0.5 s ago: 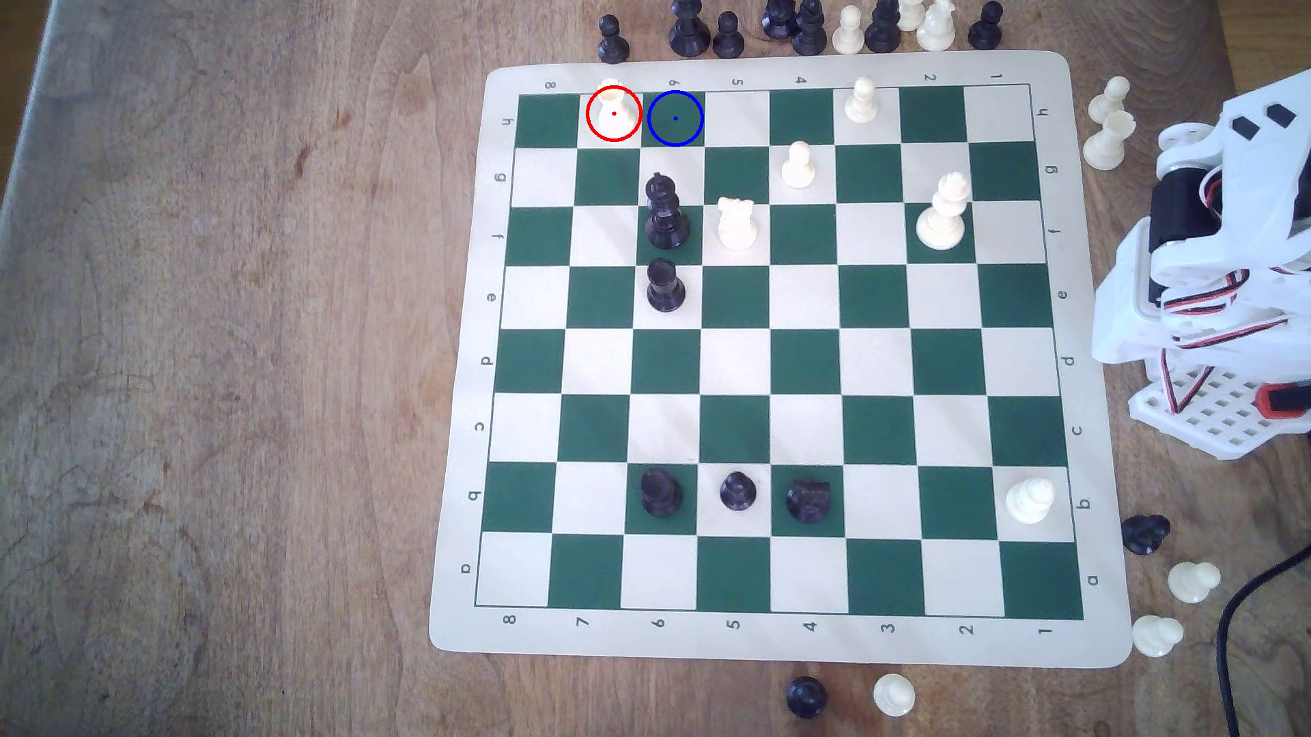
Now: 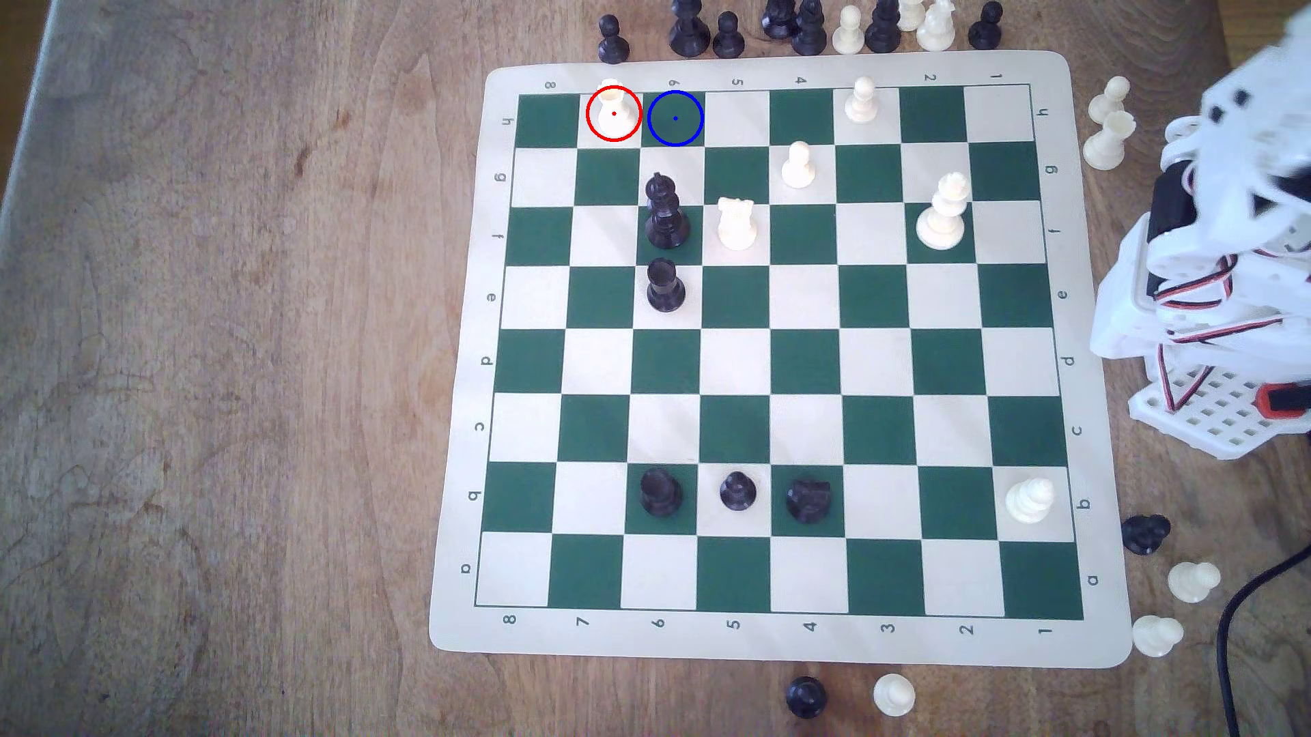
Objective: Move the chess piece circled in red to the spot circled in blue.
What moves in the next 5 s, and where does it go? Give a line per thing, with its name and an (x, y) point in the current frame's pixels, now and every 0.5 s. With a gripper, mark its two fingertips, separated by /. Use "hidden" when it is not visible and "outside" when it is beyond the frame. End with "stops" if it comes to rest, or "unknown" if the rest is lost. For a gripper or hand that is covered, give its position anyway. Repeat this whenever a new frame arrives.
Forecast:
gripper: outside outside (801, 92)/(802, 88) (720, 146)/(721, 139) (630, 107)/(636, 91) (619, 106)/(632, 75) (603, 107)/(616, 77) (598, 113)/(612, 84) (591, 108)/(605, 79) (598, 120)/(612, 91) (595, 117)/(602, 102)

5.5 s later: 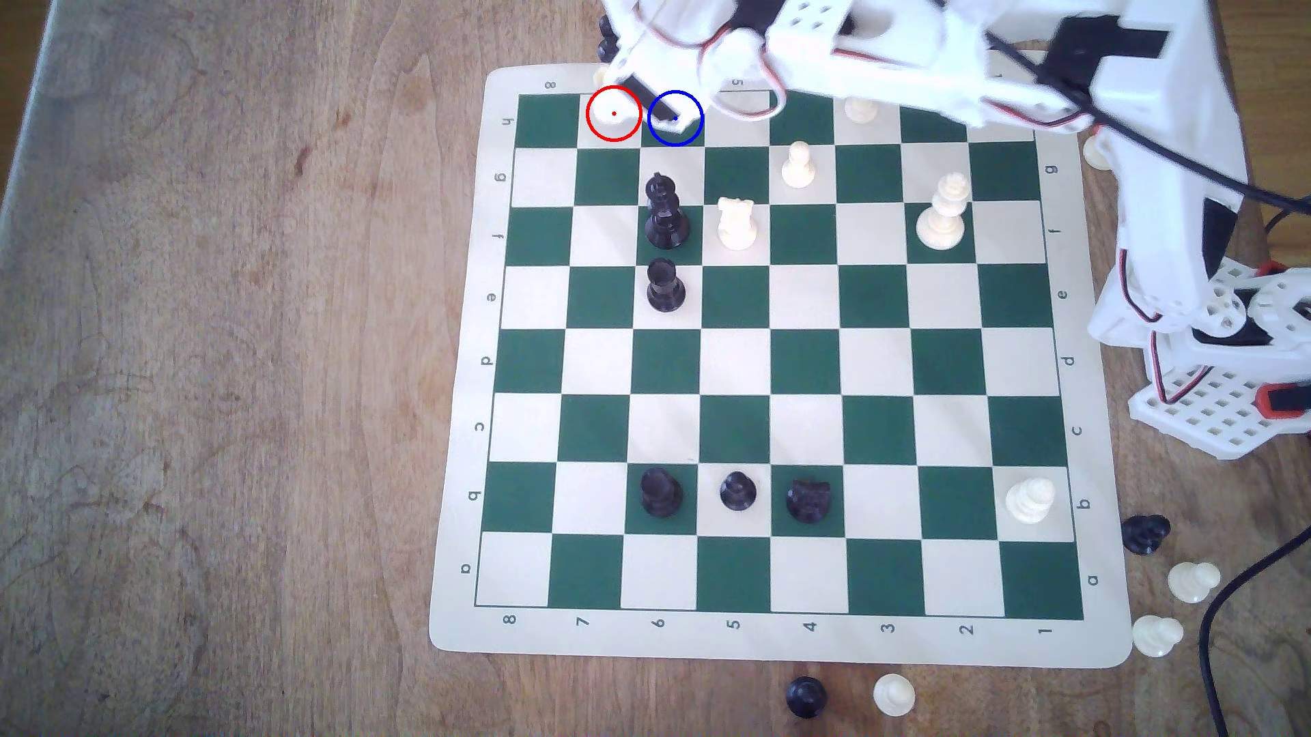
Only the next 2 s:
white chess piece: (612, 98) (651, 80) (661, 84) (668, 94) (670, 102)
gripper: (595, 101)/(601, 86) (632, 94)/(639, 79) (642, 92)/(648, 77) (652, 109)/(659, 94) (651, 110)/(662, 87)

